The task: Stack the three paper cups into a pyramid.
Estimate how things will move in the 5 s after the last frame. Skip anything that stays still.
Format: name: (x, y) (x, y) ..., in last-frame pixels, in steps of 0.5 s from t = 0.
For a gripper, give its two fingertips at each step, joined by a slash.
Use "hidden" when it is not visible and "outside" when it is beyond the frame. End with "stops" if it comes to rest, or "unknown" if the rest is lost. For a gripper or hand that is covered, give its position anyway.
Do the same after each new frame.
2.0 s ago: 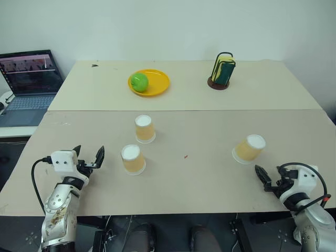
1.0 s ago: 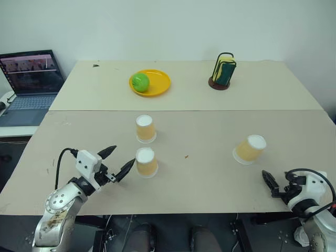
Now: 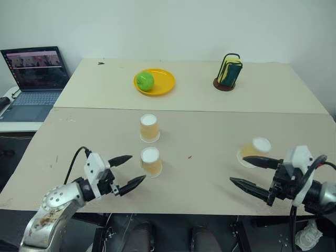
yellow and white paper cup: (151, 162) (150, 163) (150, 163) (150, 162) (172, 153) (198, 149) (206, 150) (209, 157) (207, 160) stops
left gripper: (132, 156)/(146, 175) (143, 148)/(156, 167) (144, 149)/(156, 166) (145, 150)/(155, 162) (169, 141)/(178, 155) (197, 137)/(204, 152) (207, 138)/(214, 153) (211, 145)/(216, 160) (209, 148)/(215, 164) (207, 143)/(214, 166) (177, 127)/(187, 150)
right gripper: (229, 178)/(243, 158) (231, 177)/(244, 159) (232, 178)/(245, 160) (232, 179)/(246, 162) (230, 180)/(246, 163) (230, 181)/(247, 165) (229, 182)/(247, 166) (229, 182)/(247, 166) (229, 182)/(247, 166) stops

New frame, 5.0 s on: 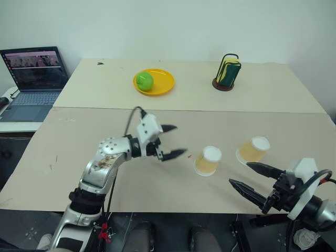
yellow and white paper cup: (149, 128) (149, 128) (149, 128) (149, 128) (149, 128) (151, 128) (170, 158) (181, 162) (183, 162) stops
left gripper: (177, 127)/(187, 150) (146, 124)/(164, 135) (136, 117)/(156, 123) (141, 117)/(160, 124) (143, 115)/(162, 122) (146, 117)/(160, 122) (169, 143)/(177, 159) (184, 147)/(190, 164) (186, 148)/(192, 165) (188, 150)/(194, 166) (184, 150)/(189, 169)

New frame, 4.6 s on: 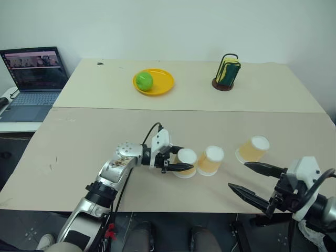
yellow and white paper cup: (253, 151) (253, 151) (253, 151) (251, 151) (250, 150) (251, 149) (251, 148) (251, 148) (247, 142) (222, 147) (210, 148)
left gripper: (188, 150)/(194, 166) (183, 150)/(188, 170) (178, 150)/(182, 173) (177, 148)/(183, 173) (178, 150)/(185, 176) stops
right gripper: (228, 183)/(244, 163) (229, 183)/(244, 164) (230, 183)/(245, 164) (243, 168)/(261, 156) (253, 151)/(275, 146) (246, 144)/(268, 140) (241, 139)/(263, 135) (242, 139)/(262, 134) (238, 135)/(257, 125) (213, 147)/(227, 127) (201, 149)/(211, 129)

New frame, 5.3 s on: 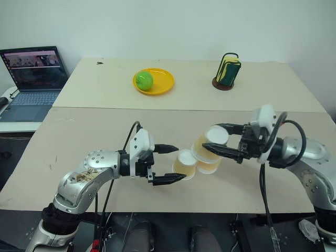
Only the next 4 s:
left gripper: (179, 149)/(187, 175) (179, 150)/(187, 175) (179, 149)/(187, 175) (179, 149)/(187, 175) (179, 149)/(187, 175) (179, 149)/(187, 174) (161, 145)/(172, 166) (116, 134)/(133, 145) (71, 124)/(95, 124)
right gripper: (202, 145)/(213, 125) (200, 147)/(210, 127) (199, 151)/(209, 127) (202, 152)/(212, 128) (205, 148)/(215, 126) (206, 147)/(217, 125) (217, 143)/(229, 125) (241, 134)/(258, 126) (265, 125)/(287, 126)

